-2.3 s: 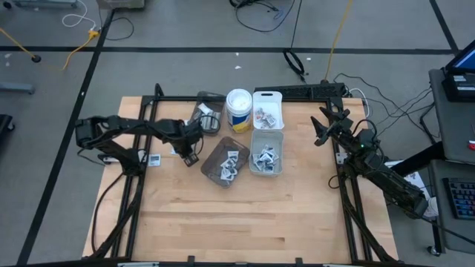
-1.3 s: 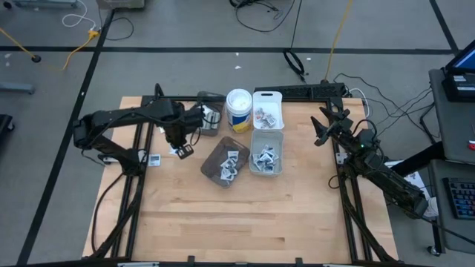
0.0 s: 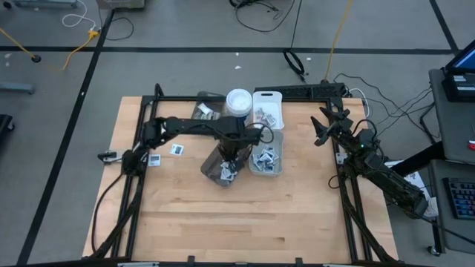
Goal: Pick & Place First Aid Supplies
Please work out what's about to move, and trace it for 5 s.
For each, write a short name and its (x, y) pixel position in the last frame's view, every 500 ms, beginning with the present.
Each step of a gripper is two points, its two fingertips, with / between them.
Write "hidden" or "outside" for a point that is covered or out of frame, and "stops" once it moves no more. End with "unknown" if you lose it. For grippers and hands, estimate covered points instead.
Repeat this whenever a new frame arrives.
robot's left gripper: (226, 159)/(226, 159) (227, 163)/(228, 165) (224, 155)/(232, 163) (213, 147)/(224, 152) (198, 148)/(208, 153) (174, 147)/(184, 152) (172, 147)/(182, 152) (174, 147)/(184, 151) (178, 150)/(182, 152) (180, 151)/(180, 151) (173, 148)/(173, 148)

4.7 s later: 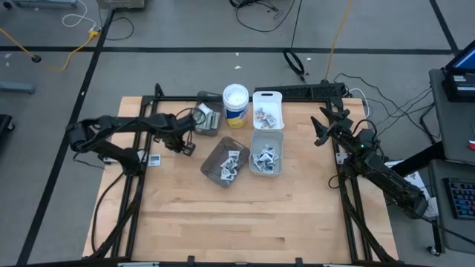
small white wipe packet: hidden hidden (171, 142) hidden hidden hidden hidden (232, 163) stops
robot's left gripper: (179, 150)/(179, 150) (171, 146)/(171, 146) (175, 145)/(176, 145) (207, 151)/(207, 151) (226, 158)/(226, 158) (227, 164)/(227, 164) (228, 162)/(232, 166) (225, 157)/(234, 167) (210, 147)/(225, 151) (199, 150)/(213, 153) (170, 152)/(184, 156)

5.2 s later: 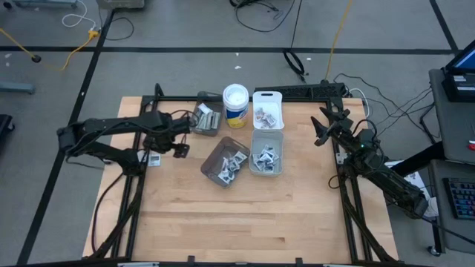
small white wipe packet: (154, 159) (154, 159) (154, 159) (154, 159) (154, 159) (156, 160) (163, 161) (167, 155) (164, 148) (168, 146) (194, 145)
robot's left gripper: (162, 154)/(176, 158) (158, 155)/(172, 158) (155, 153)/(169, 156) (155, 157)/(169, 160) (159, 160)/(173, 162) (160, 160)/(172, 161) (167, 162)/(168, 162) (171, 156)/(171, 156) (168, 147)/(168, 147) (170, 147)/(170, 147) (197, 144)/(197, 144)

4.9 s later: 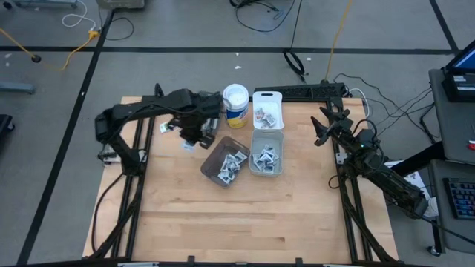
small white wipe packet: (189, 145) (217, 145) (221, 154) (223, 165) stops
robot's left gripper: (191, 145)/(191, 145) (221, 145)/(221, 145) (227, 154)/(227, 154) (227, 164)/(227, 164) (226, 162)/(232, 166) (222, 148)/(234, 154) (211, 139)/(222, 144) (184, 127)/(196, 129) (167, 123)/(180, 122) (162, 123)/(174, 121) (163, 130)/(175, 129)

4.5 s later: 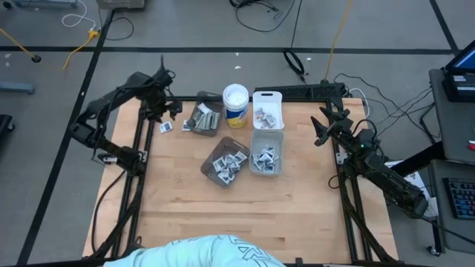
robot's left gripper: (162, 123)/(174, 121) (163, 130)/(175, 129) (162, 132)/(173, 131) (166, 134)/(173, 133) (175, 137)/(175, 137) (172, 131)/(172, 131) (159, 137)/(159, 137) (173, 136)/(173, 136) (200, 138)/(200, 138) (221, 148)/(221, 148) (223, 156)/(223, 156)

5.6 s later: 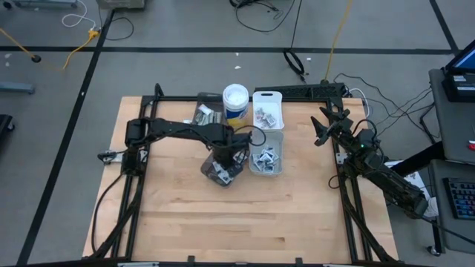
robot's left gripper: (225, 165)/(227, 168) (221, 158)/(230, 168) (211, 138)/(220, 147) (197, 129)/(201, 141) (183, 120)/(188, 132) (187, 123)/(193, 132) (186, 124)/(191, 133) (187, 128)/(190, 132) (190, 135)/(190, 135) (182, 129)/(183, 129) (178, 119)/(178, 119)

